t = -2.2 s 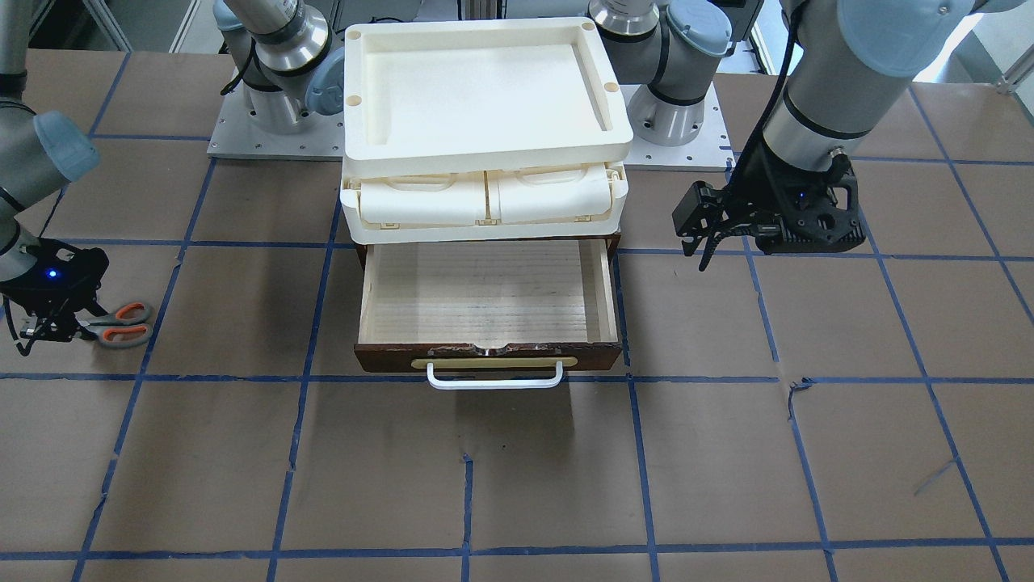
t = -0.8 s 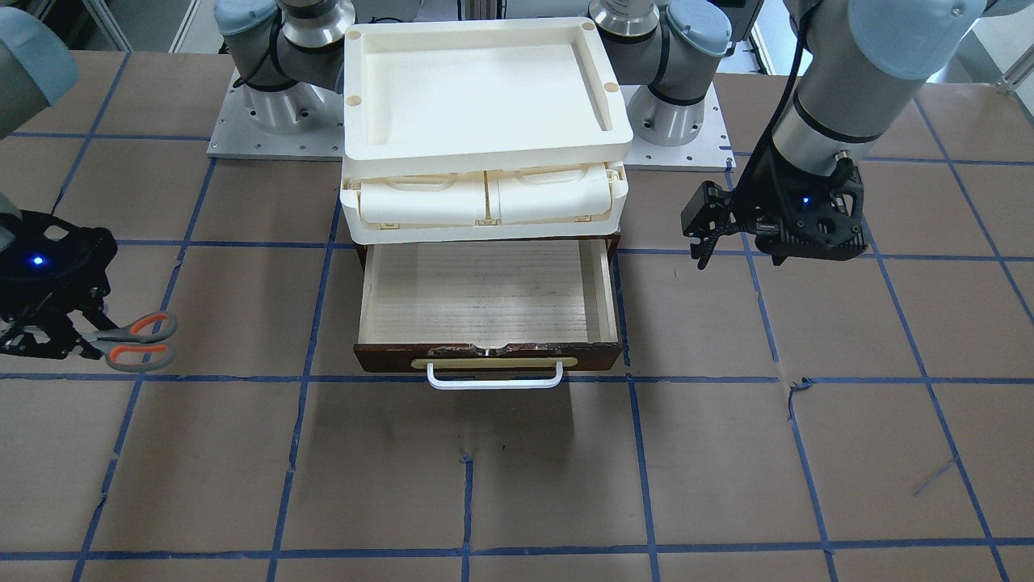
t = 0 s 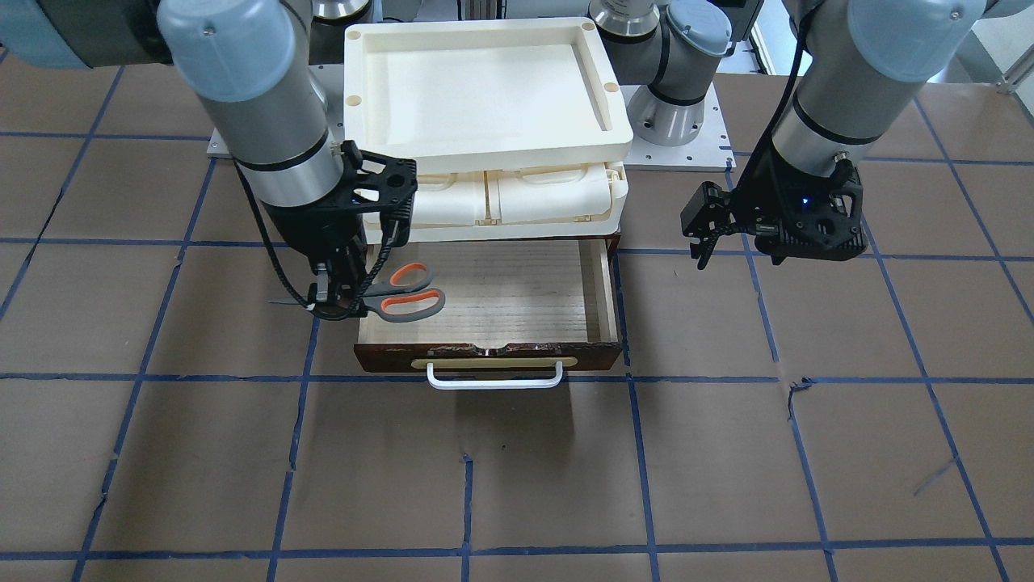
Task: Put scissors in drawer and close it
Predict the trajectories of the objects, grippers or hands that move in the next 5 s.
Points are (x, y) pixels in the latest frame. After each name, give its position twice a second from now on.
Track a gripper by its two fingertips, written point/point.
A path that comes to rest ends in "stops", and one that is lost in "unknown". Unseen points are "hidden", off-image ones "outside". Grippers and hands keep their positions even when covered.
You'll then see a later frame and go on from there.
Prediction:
orange and grey scissors: (373, 297) (413, 302) (453, 307) (493, 312) (497, 309) (499, 305) (503, 302) (506, 301) (505, 304) (505, 309) (504, 313)
robot's left gripper: (770, 258)/(697, 253) (769, 258)/(696, 253) (769, 258)/(696, 253) (769, 256)/(695, 252) (764, 256)/(692, 252) (761, 256)/(689, 251) (764, 257)/(692, 252) (764, 257)/(692, 252) (765, 258)/(693, 254) (776, 280)/(702, 276) (784, 340)/(706, 329)
robot's right gripper: (364, 291)/(360, 314) (438, 293)/(436, 315) (469, 301)/(467, 323) (489, 307)/(487, 328) (489, 300)/(488, 320) (492, 298)/(491, 319) (501, 296)/(499, 316) (502, 297)/(500, 317) (502, 299)/(500, 319) stops

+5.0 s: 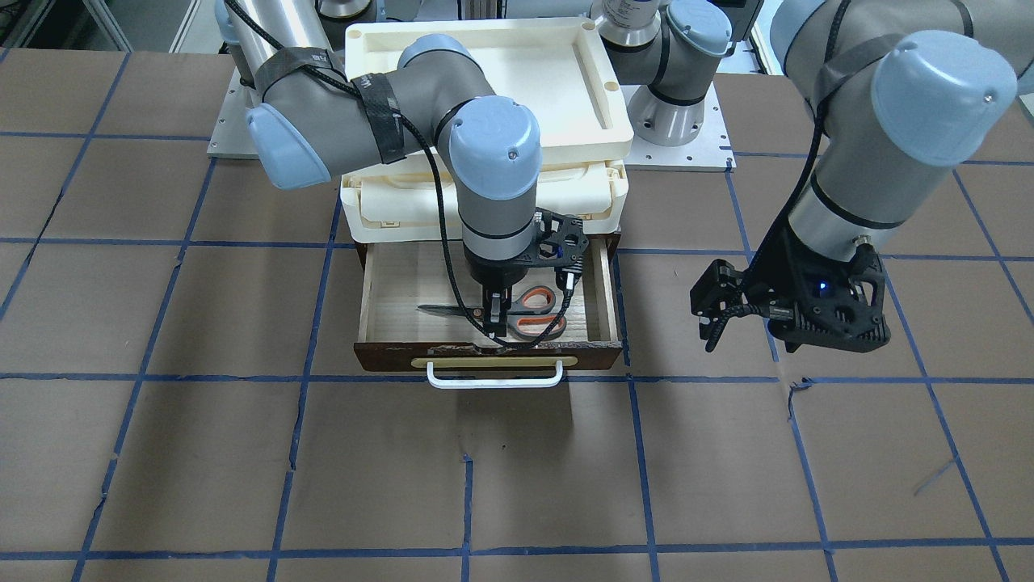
orange and grey scissors: (504, 314) (504, 314) (504, 314) (504, 314) (506, 310) (507, 306) (507, 296) (506, 286) (505, 276) (505, 267) (504, 259)
wooden drawer with white handle: (488, 304) (488, 304) (488, 304) (488, 304) (489, 302) (491, 299) (491, 291) (491, 283) (491, 275) (491, 267) (491, 260)
robot's left gripper: (782, 344)/(704, 334) (751, 401)/(680, 393) (713, 420)/(648, 420) (670, 388)/(609, 389) (660, 359)/(601, 361) (656, 347)/(598, 349) (656, 329)/(598, 332) (655, 318)/(597, 322) (653, 306)/(596, 314) (652, 291)/(595, 302) (649, 281)/(593, 293)
robot's right gripper: (501, 292)/(499, 327) (503, 287)/(499, 328) (405, 263)/(381, 313) (298, 221)/(231, 276) (273, 195)/(183, 220) (258, 183)/(166, 189) (236, 176)/(143, 180) (236, 165)/(143, 170) (242, 168)/(151, 172) stops

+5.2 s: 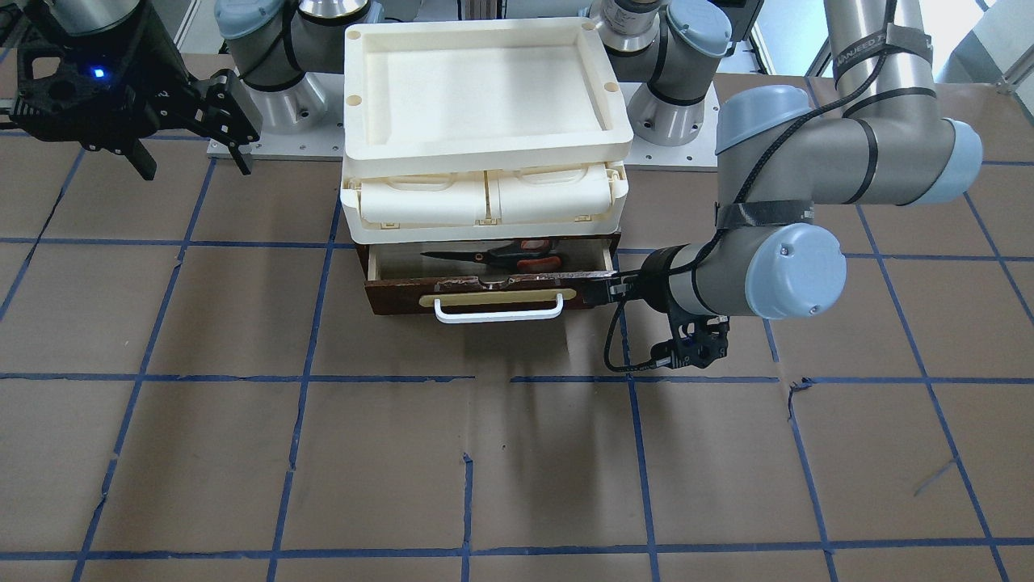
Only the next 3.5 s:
robot's left gripper: (646, 278)/(591, 289) (643, 267)/(588, 278) (640, 255)/(586, 266) (638, 252)/(584, 263) (671, 293)/(611, 300) (733, 301)/(661, 303) (747, 282)/(673, 285) (756, 279)/(682, 282)

